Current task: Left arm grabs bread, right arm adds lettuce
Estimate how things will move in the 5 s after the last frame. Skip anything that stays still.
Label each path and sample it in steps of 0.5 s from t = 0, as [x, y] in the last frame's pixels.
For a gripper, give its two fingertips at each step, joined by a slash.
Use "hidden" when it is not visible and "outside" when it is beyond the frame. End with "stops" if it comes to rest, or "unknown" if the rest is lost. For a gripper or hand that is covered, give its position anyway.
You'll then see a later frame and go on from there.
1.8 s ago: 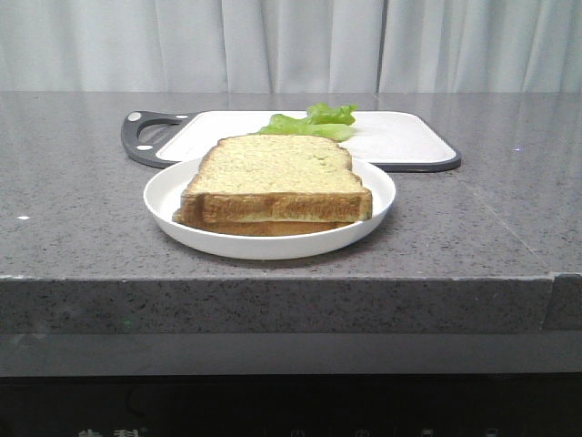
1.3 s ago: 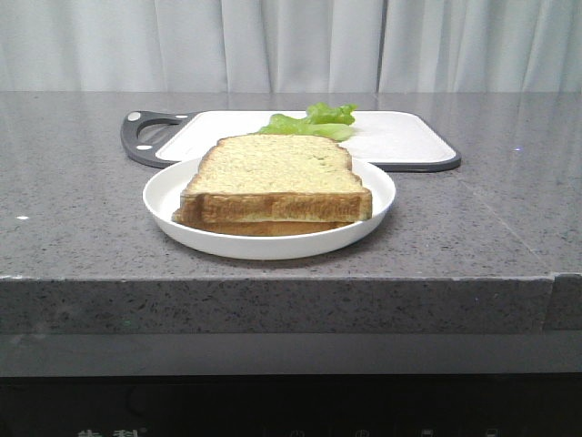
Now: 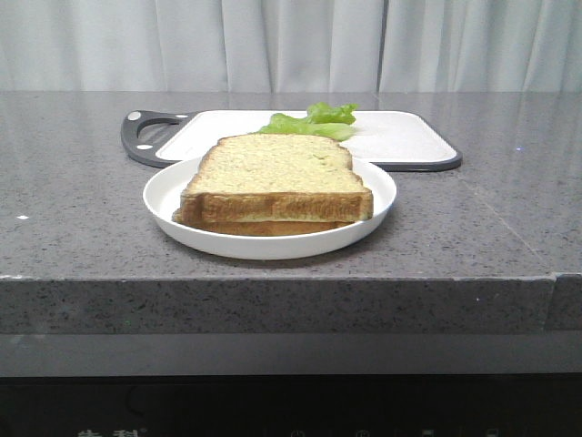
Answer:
slice of bread: [276, 179] [276, 179] [276, 179] [276, 179] [276, 179] [276, 179] [278, 179] [285, 179] [243, 116] [184, 31] [107, 39]
left gripper: outside outside outside outside [181, 130]/[277, 93] [194, 174]/[276, 151] [199, 178]/[271, 165] [216, 170]/[254, 166] outside outside outside

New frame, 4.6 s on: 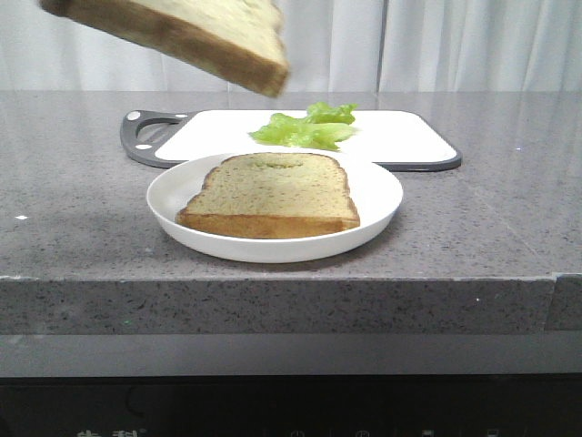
slice of bread: [175, 16] [94, 44] [13, 71] [7, 76] stops
green lettuce leaf: [307, 128] [307, 128] [307, 128] [307, 128] [307, 128] [297, 128] [290, 127] [290, 127] [290, 127] [294, 120] [303, 104]
right gripper: outside outside outside [395, 60]/[432, 65] [368, 87]/[399, 92] [341, 108]/[366, 116] [334, 106]/[355, 116] [326, 92]/[348, 102] [318, 104]/[346, 120] [313, 92]/[335, 109] [321, 65]/[332, 76]

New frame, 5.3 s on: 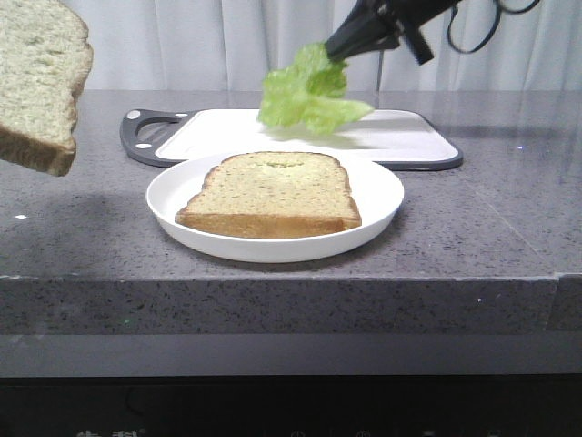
slice of bread: [4, 77] [5, 71] [5, 65] [5, 62] [5, 62] [5, 62] [5, 62] [5, 62] [5, 60] [22, 57] [98, 23]
green lettuce leaf: [308, 94] [328, 35] [328, 26] [303, 95] [287, 153] [267, 172] stops
right gripper: [326, 49]/[331, 57] outside outside [333, 30]/[337, 40] [313, 86]/[317, 97] [297, 110]/[302, 121] [303, 122]/[309, 134] [368, 80]/[375, 93] [413, 50]/[421, 64] outside outside

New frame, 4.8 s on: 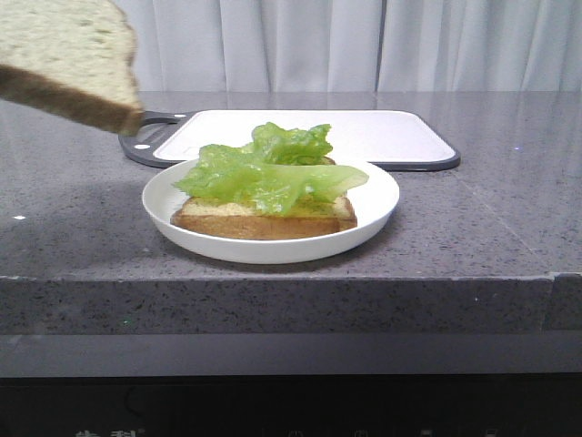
slice of bread: [44, 55] [179, 33] [242, 98] [247, 131] [252, 147] stops
left gripper: outside outside [189, 82]/[204, 69] [185, 126]/[210, 106] [159, 160]/[209, 119] outside outside outside outside outside outside

